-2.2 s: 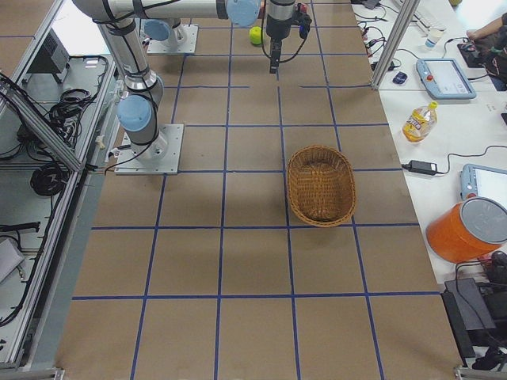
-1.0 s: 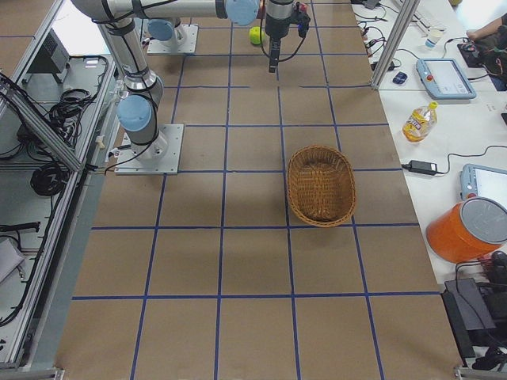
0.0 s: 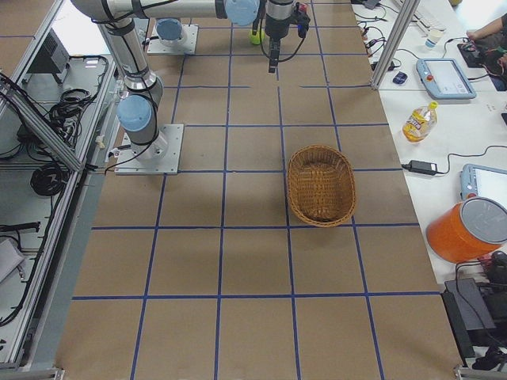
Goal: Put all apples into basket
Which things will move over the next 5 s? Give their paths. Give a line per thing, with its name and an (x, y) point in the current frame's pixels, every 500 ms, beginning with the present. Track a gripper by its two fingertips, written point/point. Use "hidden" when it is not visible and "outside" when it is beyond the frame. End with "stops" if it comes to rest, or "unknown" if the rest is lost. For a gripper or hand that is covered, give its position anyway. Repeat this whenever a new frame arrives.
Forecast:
green apple: (257, 36) (262, 40) (268, 44) (273, 53) (274, 72) (275, 79) (275, 80) (276, 81) (276, 81) (276, 80) (279, 78)
robot's left gripper: (256, 25)/(254, 35) (256, 30)/(255, 39) (263, 30)/(264, 39) (272, 50)/(276, 58) (272, 71)/(276, 79) (275, 63)/(279, 74) (275, 35)/(277, 46) (274, 2)/(273, 13) outside/(265, 1) outside/(259, 8) (262, 5)/(257, 14)
robot's right gripper: (272, 56)/(272, 72) (276, 56)/(275, 72) (277, 56)/(277, 72) (277, 56)/(277, 72) (278, 59)/(277, 75) (280, 66)/(279, 82) (285, 69)/(285, 85) (285, 63)/(284, 78) (279, 66)/(278, 79) (278, 69)/(276, 82) (276, 73)/(275, 86)

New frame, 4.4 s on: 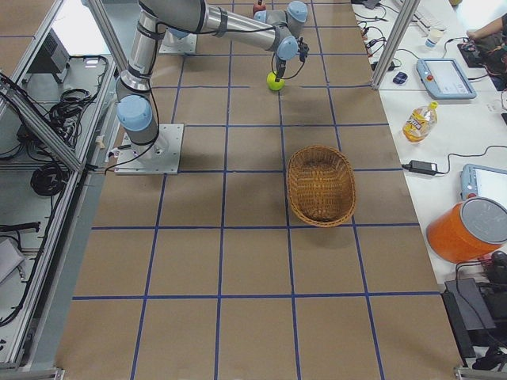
green apple: (276, 81) (278, 79) (281, 77) (284, 75) (308, 99) (316, 156) (320, 192) (320, 197) (320, 202) stops
red-yellow apple: (259, 10) (259, 10) (259, 10) (259, 10) (262, 9) (271, 19) (276, 47) (277, 65) (278, 81) stops
robot's left gripper: outside/(260, 4) (262, 4)/(257, 13) (263, 5)/(258, 14) (261, 6)/(258, 14) (263, 7)/(261, 14) (271, 14)/(272, 23) (275, 42)/(279, 51) (274, 71)/(279, 79) (276, 68)/(282, 78) (284, 31)/(291, 41) outside/(290, 9)
robot's right gripper: (278, 68)/(277, 81) (277, 72)/(275, 85) (276, 74)/(275, 86) (284, 69)/(283, 81) (311, 89)/(306, 103) (317, 151)/(315, 167) (321, 183)/(322, 200) (319, 190)/(320, 207) (321, 194)/(321, 212) (320, 186)/(321, 206) (317, 119)/(315, 136)

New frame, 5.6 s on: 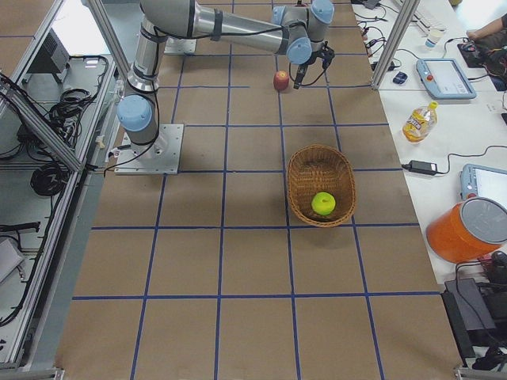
red-yellow apple: (281, 81) (281, 81) (281, 81) (282, 81) (286, 80) (294, 99) (304, 129) (315, 159) (319, 176) (319, 184) (322, 184)
dark red apple: hidden hidden hidden (300, 11) (300, 10) (295, 25) (287, 49) (279, 73) (276, 82) stops
robot's left gripper: outside/(299, 4) (302, 1)/(300, 11) (302, 6)/(300, 15) (302, 8)/(300, 15) (298, 15)/(298, 23) (291, 38)/(295, 47) (277, 71)/(282, 81) (277, 67)/(282, 79) (274, 40)/(279, 52) (262, 4)/(262, 15) outside/(260, 1)
robot's right gripper: (302, 74)/(297, 88) (292, 69)/(287, 82) (286, 70)/(281, 82) (281, 74)/(277, 86) (282, 76)/(279, 86) (300, 80)/(296, 91) (314, 119)/(312, 133) (317, 153)/(317, 168) (317, 172)/(318, 187) (317, 171)/(317, 188) (316, 146)/(317, 165)

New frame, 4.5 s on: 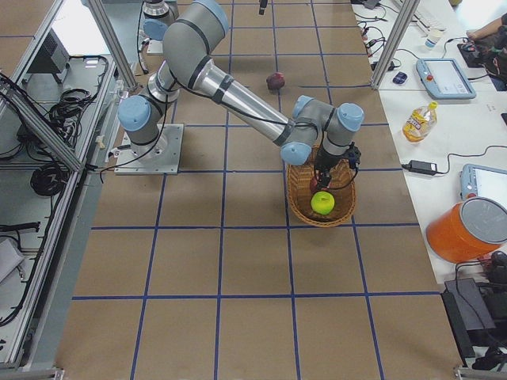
dark red apple: (276, 82) (276, 82) (276, 82) (276, 82) (276, 82) (276, 82) (279, 86) (291, 103) (303, 119) (314, 135) (323, 149)
robot's left gripper: (262, 4)/(262, 15) outside/(260, 1) outside outside stops
robot's right gripper: (317, 171)/(317, 188) (316, 146)/(317, 165) (307, 88)/(308, 104) (289, 69)/(293, 82) (280, 71)/(286, 84) (276, 71)/(282, 84) (277, 75)/(282, 87) (291, 78)/(294, 90) (311, 101)/(311, 115) (321, 131)/(322, 146) (329, 147)/(331, 162)

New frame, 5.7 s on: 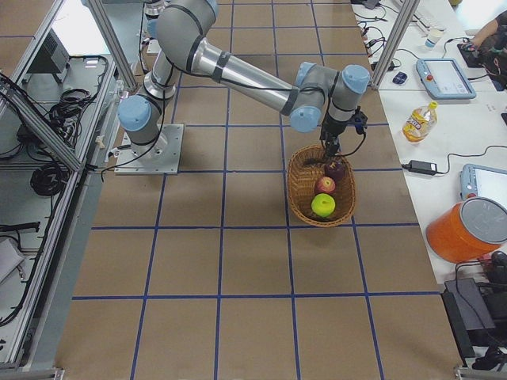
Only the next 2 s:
robot's right gripper: (322, 138)/(324, 156) (305, 83)/(306, 100) (286, 57)/(286, 73) (278, 57)/(276, 75) (277, 62)/(273, 78)

